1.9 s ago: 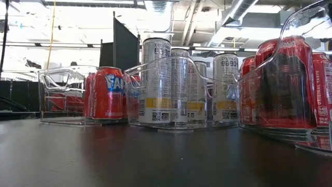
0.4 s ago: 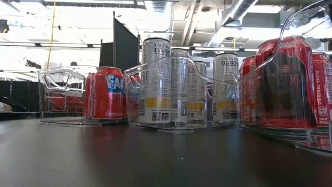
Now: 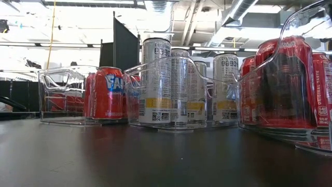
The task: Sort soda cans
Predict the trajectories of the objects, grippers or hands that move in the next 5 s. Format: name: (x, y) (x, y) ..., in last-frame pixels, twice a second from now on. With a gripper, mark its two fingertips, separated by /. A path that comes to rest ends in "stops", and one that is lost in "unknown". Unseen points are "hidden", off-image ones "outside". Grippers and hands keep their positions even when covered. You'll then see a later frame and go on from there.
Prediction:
clear plastic Coca-Cola bin: (298, 88) (298, 88) (298, 88) (298, 88) (298, 88) (298, 88) (294, 90) (262, 90) (242, 88) (226, 87) (211, 86)
red Star Wars Coca-Cola can: (285, 85) (285, 85) (285, 85) (285, 85) (285, 85) (285, 85) (281, 84) (248, 83) (230, 84) (218, 84) (206, 85)
red Coca-Cola can with barcode: (319, 91) (319, 91) (319, 91) (319, 91) (319, 91) (319, 91) (320, 91) (311, 88) (301, 87) (290, 86) (279, 85)
red Coca-Cola can: (255, 91) (255, 91) (255, 91) (255, 91) (255, 91) (255, 91) (254, 91) (249, 90) (244, 90) (238, 89) (232, 89)
clear plastic Celsius bin: (182, 96) (182, 96) (182, 96) (182, 96) (182, 96) (182, 96) (182, 96) (182, 96) (178, 96) (173, 96) (168, 97)
right gripper: outside outside outside outside outside outside (288, 66)/(296, 66) (189, 66)/(196, 67) (143, 55)/(156, 64) (117, 42)/(137, 60) (90, 30)/(118, 56)

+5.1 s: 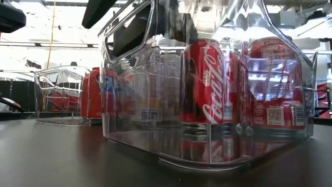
clear plastic Coca-Cola bin: (208, 86) (208, 86) (208, 86) (208, 86) (208, 86) (208, 86) (208, 86) (208, 85) (211, 84) (213, 83) (214, 83)
red and black Coca-Cola can: hidden hidden hidden hidden hidden (185, 8) (196, 14) (203, 27) (200, 48) (197, 69) (196, 78)
left gripper: outside outside outside outside outside outside outside outside outside (191, 60)/(203, 60) (186, 57)/(205, 51)
right gripper: (85, 27)/(114, 55) (99, 19)/(127, 58) outside outside outside outside outside outside outside outside outside

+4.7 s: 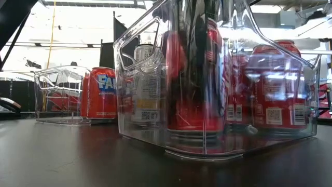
red and black Coca-Cola can: (196, 78) (195, 78) (195, 78) (195, 78) (195, 78) (195, 78) (195, 78) (203, 78) (220, 79) (238, 79) (248, 79)
left gripper: (191, 60)/(203, 60) (183, 55)/(206, 45) (177, 51)/(209, 34) outside outside outside outside outside outside outside outside
right gripper: outside outside outside outside outside outside outside (150, 45)/(161, 44) (164, 50)/(174, 50) (177, 56)/(186, 56) (184, 58)/(192, 58)

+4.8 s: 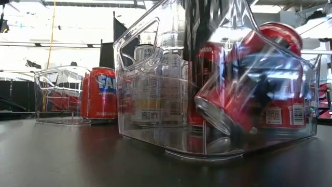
right gripper: (186, 59)/(194, 59) (181, 57)/(189, 57) (176, 55)/(183, 55) (173, 54)/(180, 54) outside outside outside outside outside outside outside

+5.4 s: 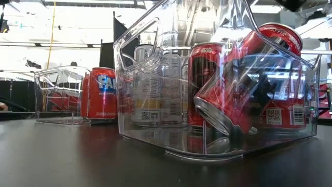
clear plastic Coca-Cola bin: (214, 83) (214, 83) (214, 83) (214, 83) (214, 83) (214, 83) (214, 83) (214, 83) (221, 84) stops
red and black Coca-Cola can: (248, 79) (247, 80) (244, 80) (245, 83) (245, 83) (244, 84) (242, 89) (236, 104) (243, 105) stops
red Star Wars Coca-Cola can: (208, 86) (208, 86) (208, 86) (208, 86) (208, 86) (208, 86) (208, 86) (208, 86) (222, 84) (225, 84) (225, 84)
red Coca-Cola can with barcode: (279, 87) (279, 87) (279, 87) (278, 87) (278, 87) (278, 87) (278, 87) (278, 87) (286, 87) stops
red Coca-Cola can: (234, 91) (234, 91) (234, 91) (234, 91) (234, 91) (234, 91) (234, 91) (234, 91) (241, 91) stops
left gripper: outside outside outside outside outside outside (148, 39)/(164, 44) (177, 66)/(199, 67) (178, 78)/(218, 77) (174, 82)/(225, 78) (174, 84)/(226, 79)
right gripper: (290, 9)/(297, 11) (267, 20)/(284, 27) (255, 22)/(273, 29) (256, 17)/(269, 23) (269, 8)/(279, 11) (287, 9)/(311, 7) (289, 9)/(315, 6) (296, 4)/(318, 3) (294, 7)/(318, 4) (292, 8)/(317, 5) (282, 10)/(296, 24)

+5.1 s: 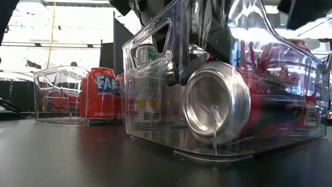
red and black Coca-Cola can: (242, 103) (217, 103) (216, 103) (215, 103) (215, 103) (212, 103) stops
red Star Wars Coca-Cola can: (225, 84) (211, 86) (210, 86) (209, 86) (207, 86) (204, 86) (201, 86) (203, 86) (204, 86) (205, 86) (209, 86)
left gripper: (174, 85)/(226, 79) (163, 73)/(192, 70) outside outside outside outside outside outside outside outside outside
right gripper: (279, 10)/(290, 29) (269, 29)/(275, 55) outside outside (220, 64)/(279, 71) (215, 78)/(278, 76) (200, 65)/(254, 78) (202, 68)/(261, 81) (209, 72)/(271, 82) (205, 68)/(264, 71) (201, 66)/(250, 61)

